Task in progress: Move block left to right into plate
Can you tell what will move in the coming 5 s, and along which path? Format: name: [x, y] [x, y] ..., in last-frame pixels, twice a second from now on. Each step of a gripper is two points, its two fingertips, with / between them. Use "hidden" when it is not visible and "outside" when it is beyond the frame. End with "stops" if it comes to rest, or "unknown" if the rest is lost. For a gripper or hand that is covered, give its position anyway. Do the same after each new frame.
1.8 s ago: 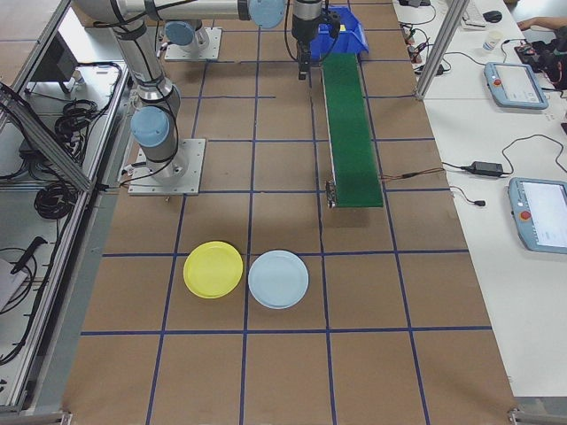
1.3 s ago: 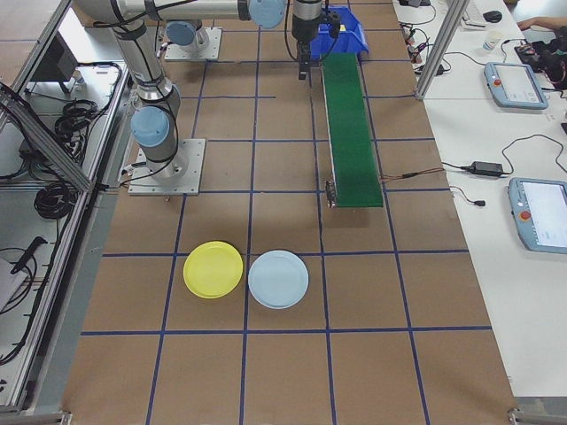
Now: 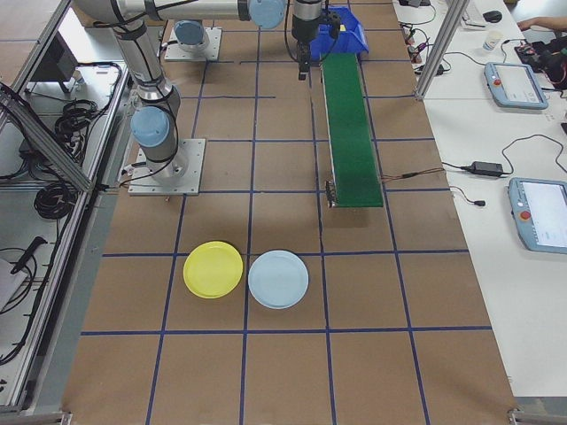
right gripper: outside outside outside [333, 25]/[334, 20] outside outside outside outside [331, 49]/[332, 42] [333, 35]/[334, 29] [335, 22]/[336, 16]

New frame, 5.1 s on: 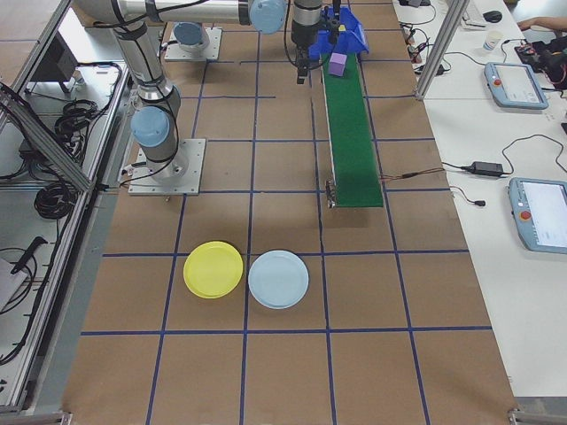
purple block: [338, 65] [338, 70] [339, 75] [340, 81] hidden hidden hidden [344, 106] [344, 110] [345, 117] [345, 123]
yellow block: hidden hidden hidden [346, 10] hidden hidden hidden [343, 54] [343, 58] [344, 63] [345, 67]
left gripper: [300, 84]/[301, 79] [300, 84]/[301, 79] [301, 84]/[301, 79] [301, 85]/[302, 80] [308, 98]/[309, 92] [319, 118]/[321, 112] [331, 139]/[332, 132] [346, 146]/[347, 139] [355, 146]/[355, 139] stops
right gripper: [336, 19]/[337, 14] [335, 26]/[335, 21] [337, 25]/[338, 19] [343, 17]/[342, 10] [343, 20]/[342, 13] [340, 29]/[340, 23] [337, 39]/[337, 33] [340, 43]/[339, 37] [335, 30]/[335, 24] outside outside

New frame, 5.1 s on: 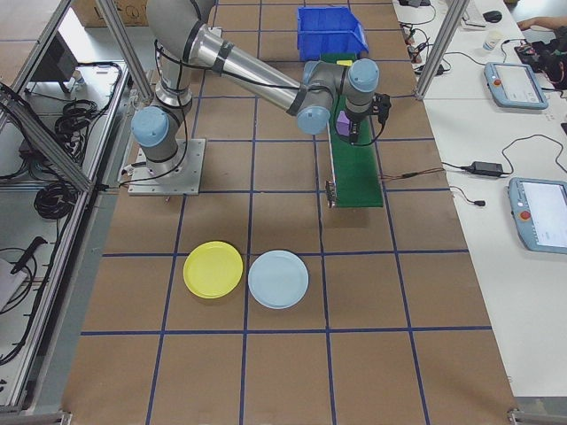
purple block: [346, 124] [346, 130] [347, 137] [347, 145] [348, 152] [328, 183] [303, 221] [277, 258] [271, 269] [274, 266] [277, 264]
yellow block: [345, 68] [346, 73] [346, 77] hidden hidden hidden hidden [351, 112] [352, 116] [353, 122] [354, 128]
left gripper: [353, 143]/[353, 136] [352, 147]/[353, 139] [352, 152]/[353, 142] [352, 158]/[353, 148] [352, 164]/[353, 153] [332, 196]/[332, 183] [305, 235]/[306, 221] [279, 274]/[280, 259] [287, 261]/[288, 247] [313, 221]/[314, 210] [337, 185]/[337, 176]

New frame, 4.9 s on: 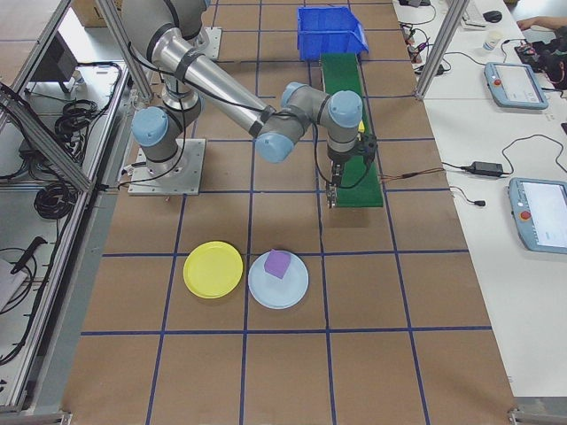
yellow block: [353, 127] [354, 135] [355, 143] [356, 151] [327, 174] [294, 199] [261, 223] [227, 246] [215, 254] stops
left gripper: [336, 186]/[337, 177] [342, 179]/[343, 169] [348, 171]/[349, 160] [355, 164]/[355, 151] [324, 184]/[325, 172] [289, 208]/[292, 195] [254, 232]/[258, 219] [218, 256]/[223, 244] [230, 253]/[235, 243] [269, 223]/[272, 215] [307, 153]/[308, 146]

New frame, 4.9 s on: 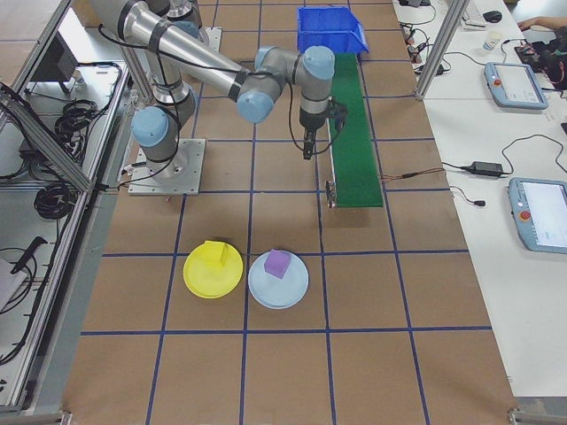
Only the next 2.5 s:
left gripper: [307, 159]/[308, 152] [307, 111]/[309, 105] [307, 78]/[309, 73] [306, 83]/[308, 77] [305, 88]/[307, 82] [304, 91]/[307, 85]

